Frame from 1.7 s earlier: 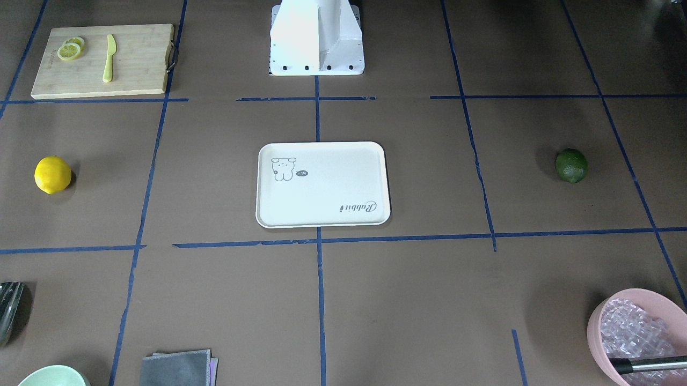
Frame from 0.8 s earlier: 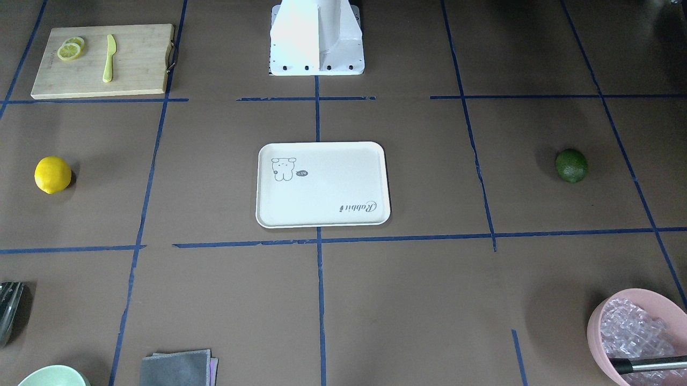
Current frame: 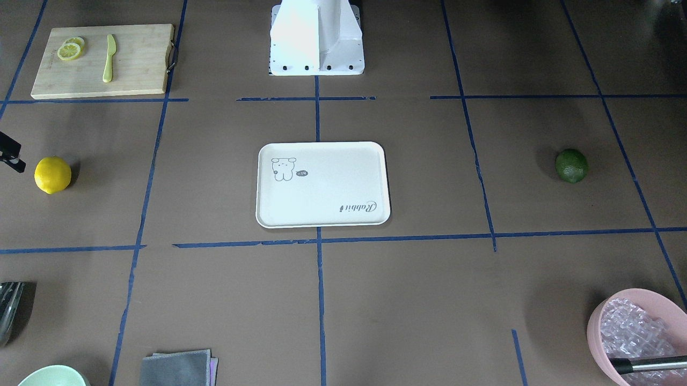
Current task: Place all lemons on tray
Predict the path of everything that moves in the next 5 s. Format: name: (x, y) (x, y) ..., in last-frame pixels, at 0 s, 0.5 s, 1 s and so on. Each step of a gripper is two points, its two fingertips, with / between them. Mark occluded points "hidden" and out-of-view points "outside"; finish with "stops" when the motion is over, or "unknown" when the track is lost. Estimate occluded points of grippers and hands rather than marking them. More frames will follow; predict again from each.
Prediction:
yellow lemon: (53, 175) (53, 175) (53, 175) (52, 171) (52, 164) (66, 157) (121, 152) (176, 147) (221, 146) (254, 151) (268, 160)
dark green lemon: (571, 165) (571, 165) (571, 165) (571, 165) (571, 165) (571, 165) (571, 165) (571, 165) (570, 165) (567, 163) (521, 158)
robot's left gripper: outside outside outside outside outside (686, 164)/(651, 164) (628, 160)/(596, 162) (595, 158)/(563, 161) (588, 163)/(557, 166) (581, 168)/(555, 170) (557, 154)/(534, 157)
robot's right gripper: (22, 169)/outside (58, 170)/(16, 174) (70, 169)/(29, 173) (69, 174)/(34, 178) (66, 167)/(37, 171) (76, 154)/(46, 159) (132, 150)/(100, 155) (195, 143)/(165, 147) (242, 142)/(213, 146) (271, 149)/(244, 152) (293, 171)/(267, 172)

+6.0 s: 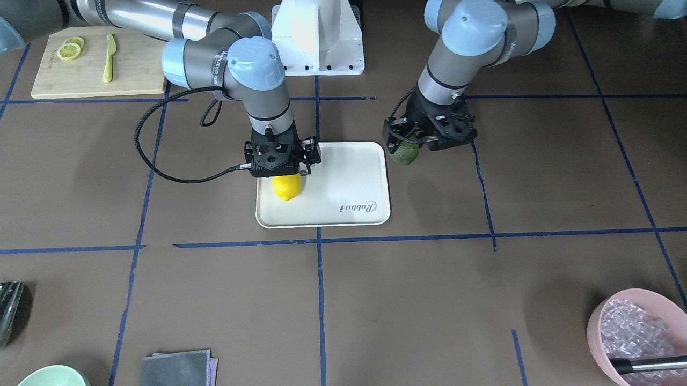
dark green lemon: (405, 147) (383, 157) (361, 167) (350, 173) stops
robot's left gripper: (414, 147)/(390, 152) (377, 156)/(352, 161) (359, 169)/(335, 175) (362, 173)/(336, 179) (399, 157)/(361, 165) (515, 124)/(471, 128) (645, 115)/(598, 116) outside/(670, 121) outside outside outside
robot's right gripper: (308, 172)/(269, 175) (264, 161)/(221, 164) (211, 155)/(166, 161) (193, 146)/(147, 154) (137, 149)/(89, 158) outside outside outside stops

